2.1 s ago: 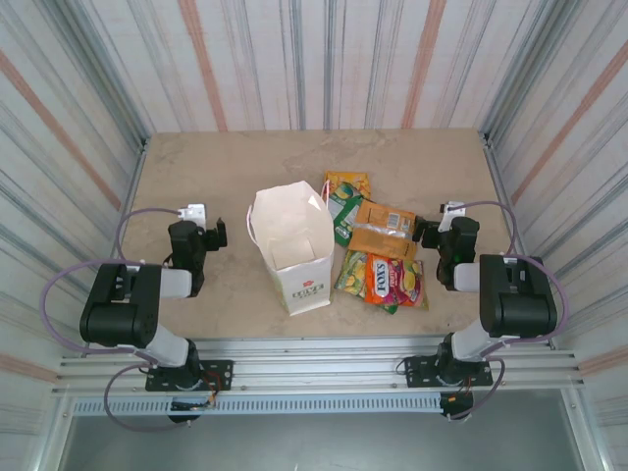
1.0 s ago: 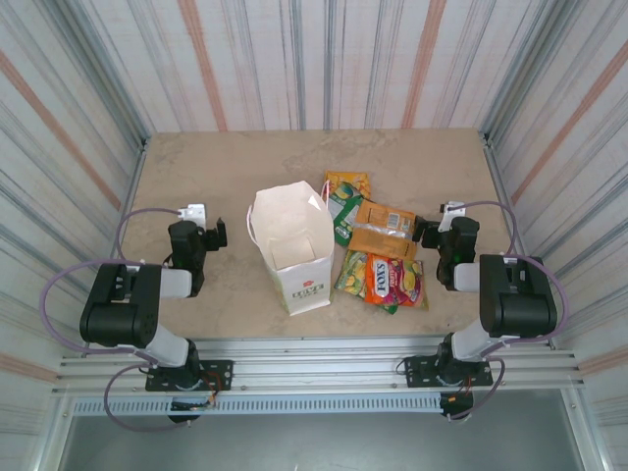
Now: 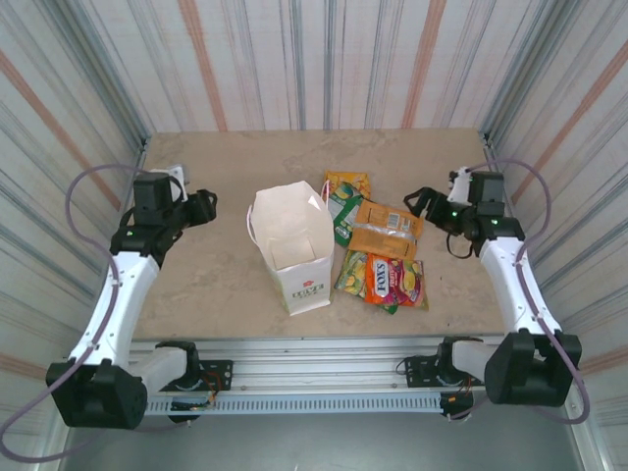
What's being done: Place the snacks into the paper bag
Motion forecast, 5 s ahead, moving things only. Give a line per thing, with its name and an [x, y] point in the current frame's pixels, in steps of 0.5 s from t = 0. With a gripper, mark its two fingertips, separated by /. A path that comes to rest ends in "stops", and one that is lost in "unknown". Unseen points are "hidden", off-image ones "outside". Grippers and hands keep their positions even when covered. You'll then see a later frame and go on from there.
white paper bag: [292, 247] [292, 247] [292, 247] [280, 249] [249, 249] [227, 248] [229, 249] [231, 244] [241, 233] [256, 219] [272, 207]
teal Fox's candy bag: hidden hidden hidden hidden [288, 213] [284, 214] [282, 213] [280, 211] [297, 213] [328, 217] [353, 223]
robot's left gripper: [194, 203]/[215, 198] [228, 227]/[246, 221] [244, 246]/[260, 239] [247, 235]/[248, 234] [206, 235]/[206, 235] [189, 235]/[189, 234] [192, 233]/[193, 233] [194, 231]/[194, 231] [193, 224]/[193, 224] [206, 208]/[206, 208] [238, 191]/[238, 191]
robot's right gripper: [406, 200]/[431, 213] [366, 222]/[390, 233] [346, 231]/[370, 242] [325, 238]/[348, 247] [299, 230]/[321, 238] [294, 228]/[309, 239] [285, 213]/[300, 225] [289, 211]/[299, 220] [302, 213]/[302, 213] [327, 183]/[327, 183] [372, 214]/[380, 220]

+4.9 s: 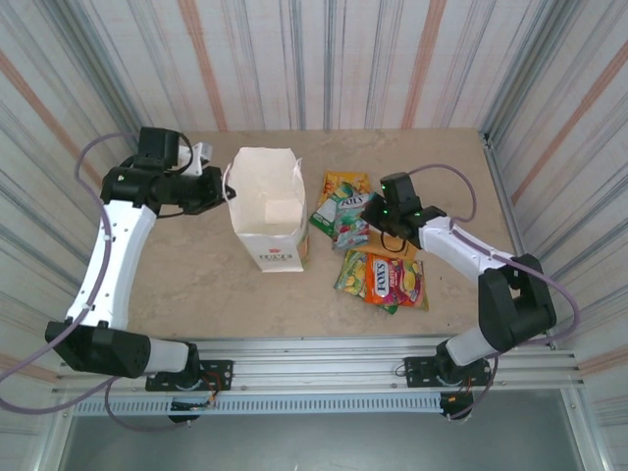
white paper bag: [269, 208] [279, 204] [282, 203] [285, 200] [284, 204] [283, 204] [279, 205] [275, 206] stops
teal Fox's candy bag: [352, 221] [355, 227] [358, 222] [366, 210] [359, 139] [307, 127] [292, 167] [276, 207] [270, 222] stops
robot's left gripper: [234, 195]/[234, 195] [247, 190]/[247, 190] [250, 190]/[250, 189] [252, 185]/[252, 185] [251, 188]/[251, 188] [250, 188]/[250, 188] [252, 189]/[252, 189] [248, 191]/[248, 191] [239, 186]/[239, 185] [228, 184]/[243, 178] [203, 185]/[224, 178]
robot's right gripper: [368, 213]/[369, 213] [376, 220]/[389, 228] [365, 224]/[374, 231] [375, 200]/[375, 200] [368, 135]/[368, 135] [321, 124]/[321, 124] [296, 155]/[296, 155] [285, 165]/[301, 167] [312, 162]/[329, 164] [336, 177]/[354, 180] [359, 196]/[377, 201]

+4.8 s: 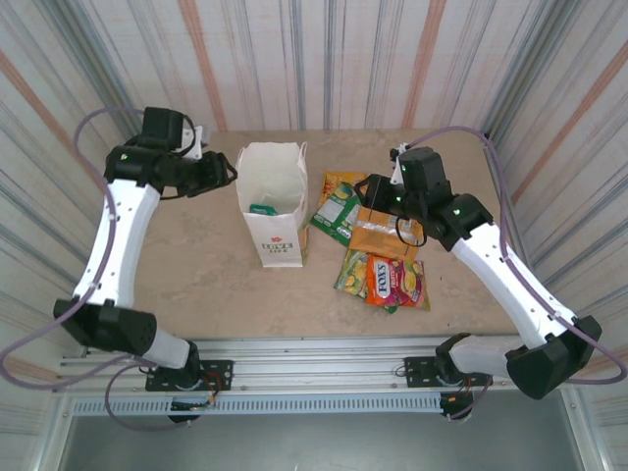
orange and pink Fox's candy bag: [395, 282] [395, 282] [395, 282] [395, 282] [395, 282] [395, 282] [396, 275] [396, 263] [396, 252] [396, 252] [397, 246]
orange pouch with silver stripe: [387, 231] [387, 231] [387, 231] [387, 231] [387, 231] [387, 231] [382, 227] [373, 220] [365, 214] stops
robot's left gripper: [215, 183]/[236, 176] [207, 196]/[229, 191] [219, 207]/[238, 200] [236, 200]/[246, 196] [239, 198]/[241, 198] stops
robot's right gripper: [357, 189]/[374, 194] [361, 202]/[378, 208] [360, 210]/[376, 216] [376, 214]/[390, 223] [404, 244]/[421, 256] [403, 277]/[421, 293] [397, 297]/[409, 317] [395, 274]/[405, 293] [408, 251]/[419, 268] [403, 264]/[413, 281] [404, 252]/[409, 261]

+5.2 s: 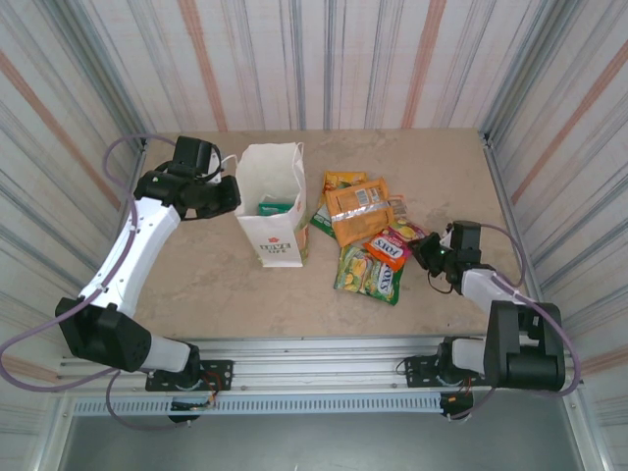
orange and pink Fox's candy bag: [397, 242] [382, 207] [367, 172] [321, 135] [284, 138] [281, 180] [279, 204] [279, 213] stops
robot's left gripper: [238, 202]/[240, 201] [238, 202]/[240, 201] [238, 201]/[240, 201] [241, 198]/[242, 198] [241, 197]/[243, 197] [242, 198]/[244, 198] [238, 199]/[248, 196] [226, 199]/[243, 193] [226, 205]/[243, 199] stops
robot's right gripper: [408, 243]/[410, 247] [414, 231]/[414, 232] [395, 186]/[396, 186] [331, 129]/[332, 129] [295, 141]/[296, 141] [282, 166]/[283, 166] [282, 160]/[296, 162] [329, 185]/[345, 187] [368, 254]/[384, 261] [361, 286]/[375, 298] [361, 279]/[375, 292]

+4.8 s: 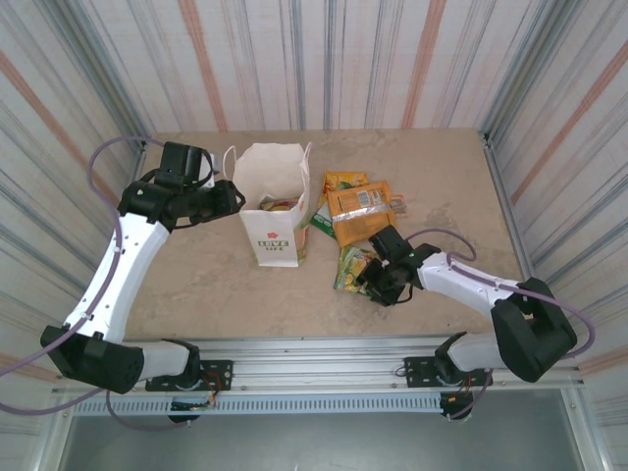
green Fox's candy bag: [369, 275] [371, 268] [372, 263] [370, 262] [368, 260] [365, 255] [363, 249] [364, 246] [380, 238] [383, 219] [359, 207]
orange pouch with silver stripe: [362, 214] [359, 215] [356, 216] [356, 216] [355, 215] [350, 213] [343, 209] [343, 209] [347, 215] [351, 218] [351, 218]
robot's left gripper: [227, 206]/[244, 201] [227, 206]/[244, 201] [227, 206]/[244, 201] [229, 207]/[245, 201] [230, 207]/[246, 202] [231, 208]/[247, 203] [231, 208]/[247, 203] [231, 208]/[247, 202] [227, 202]/[245, 196] [221, 192]/[242, 191] [231, 183]/[249, 193]
robot's right gripper: [357, 285]/[372, 298] [373, 265]/[387, 278] [389, 253]/[402, 266] [388, 276]/[398, 290] [387, 267]/[395, 281] [384, 258]/[391, 271] [383, 241]/[389, 252] [386, 247]/[386, 247] [394, 234]/[394, 234] [394, 217]/[394, 217] [374, 203]/[374, 203]

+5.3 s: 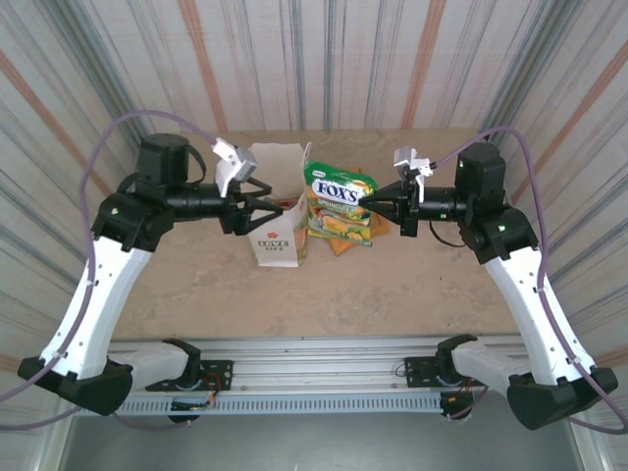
green Fox's candy bag: [339, 202] [325, 184] [320, 186] [283, 150] [261, 152] [264, 167] [268, 185] [274, 179] [282, 184] [283, 196] [277, 210]
robot's left gripper: [270, 191]/[280, 211] [296, 182]/[302, 204] [302, 185]/[304, 190] [258, 148]/[263, 152] [248, 154]/[253, 157] [253, 166]/[258, 167] [255, 182]/[261, 182] [262, 172]/[267, 171] [271, 180]/[276, 179] [252, 182]/[270, 183] [241, 161]/[260, 162]
robot's right gripper: [360, 203]/[360, 203] [348, 185]/[348, 185] [344, 182]/[345, 177] [353, 182]/[362, 167] [358, 191]/[369, 180] [362, 201]/[374, 193] [368, 198]/[381, 198] [368, 194]/[381, 196] [367, 200]/[380, 203] [367, 202]/[379, 205] [363, 205]/[376, 208]

